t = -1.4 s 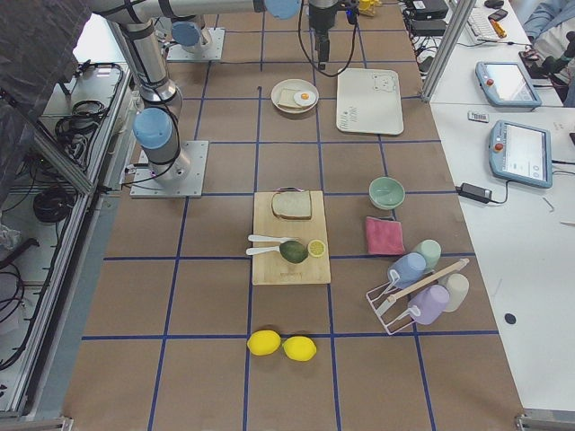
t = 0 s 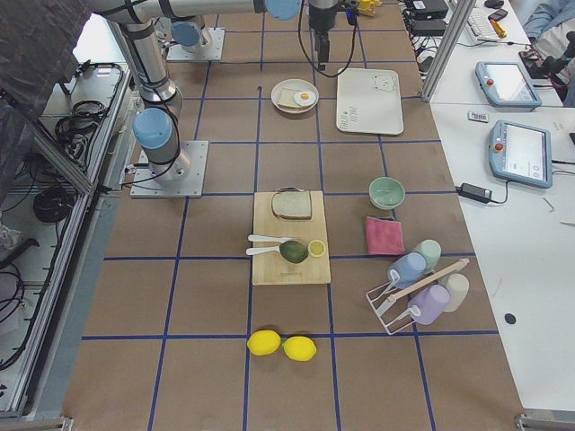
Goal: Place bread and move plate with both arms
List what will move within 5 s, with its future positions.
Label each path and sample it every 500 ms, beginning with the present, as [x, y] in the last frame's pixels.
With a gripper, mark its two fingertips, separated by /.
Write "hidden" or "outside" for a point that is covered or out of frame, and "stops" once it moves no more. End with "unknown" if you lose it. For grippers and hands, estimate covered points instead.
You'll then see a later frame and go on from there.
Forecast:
robot's right gripper: [319, 52]/[322, 70] [319, 52]/[322, 70] [319, 53]/[322, 71] [319, 53]/[322, 71] [319, 64]/[321, 81] [314, 123]/[315, 142] [298, 165]/[298, 182] [286, 185]/[286, 196] [286, 190]/[286, 199] stops

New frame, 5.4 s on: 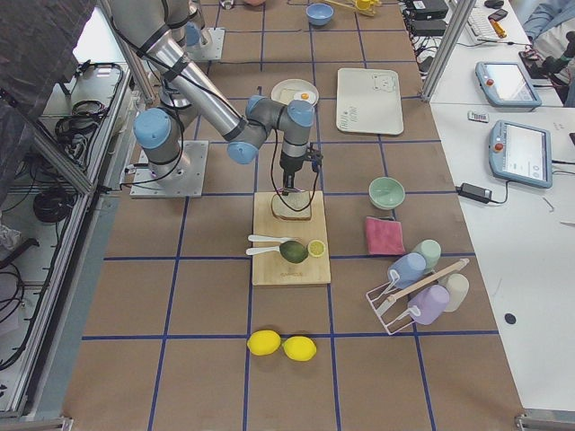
loose bread slice: [292, 205] [301, 197] [306, 182] [303, 148] [299, 114] [296, 92] stops
robot's right gripper: [285, 195]/[285, 195] [291, 191]/[291, 191] [306, 172]/[306, 172] [315, 124]/[315, 124] [301, 84]/[301, 85] [290, 76]/[289, 76] [289, 76]/[288, 77] [291, 78]/[291, 78] [290, 78]/[290, 79] [291, 77]/[289, 81] [302, 67]/[300, 80]

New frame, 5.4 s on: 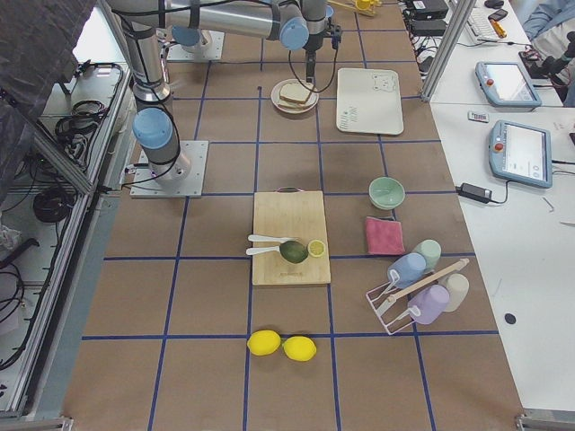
loose bread slice: [296, 92] [296, 92] [296, 92] [296, 92] [296, 92] [296, 92] [299, 90] [303, 87] [309, 84] [331, 80] [352, 77]
round cream plate with food: [295, 96] [295, 96] [295, 96] [295, 96] [295, 96] [295, 96] [298, 94] [301, 91] [308, 87] [331, 84] [353, 81]
robot's left gripper: outside outside/[301, 9] [304, 19]/[306, 30] [308, 47]/[308, 57] [306, 67]/[304, 73] [304, 77]/[303, 81] [302, 81]/[301, 84] [301, 83]/[301, 83] [309, 70]/[309, 71] [325, 56]/[325, 56] [349, 59]/[349, 59]
robot's right gripper: [309, 65]/[309, 82] [312, 50]/[315, 68] [313, 45]/[316, 63] [316, 44]/[320, 63] [320, 44]/[323, 62] stops

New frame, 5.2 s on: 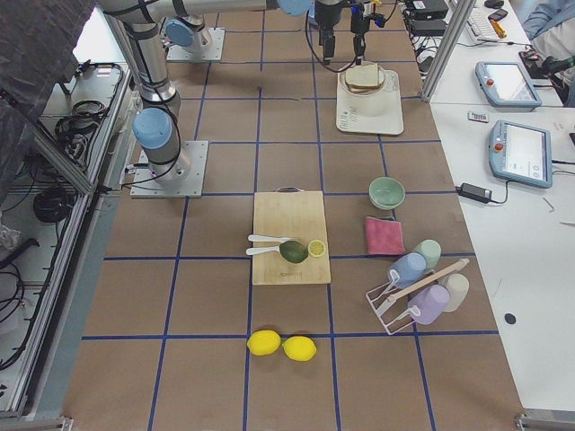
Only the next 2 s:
loose bread slice: [362, 75] [365, 81] [368, 87] [370, 92] [370, 92]
round cream plate with food: [363, 79] [366, 85] [369, 90] [371, 95] [371, 95]
robot's left gripper: [358, 63]/[358, 64] [366, 74]/[366, 74] [365, 69]/[368, 72] [356, 42]/[362, 48] [334, 2]/[339, 10]

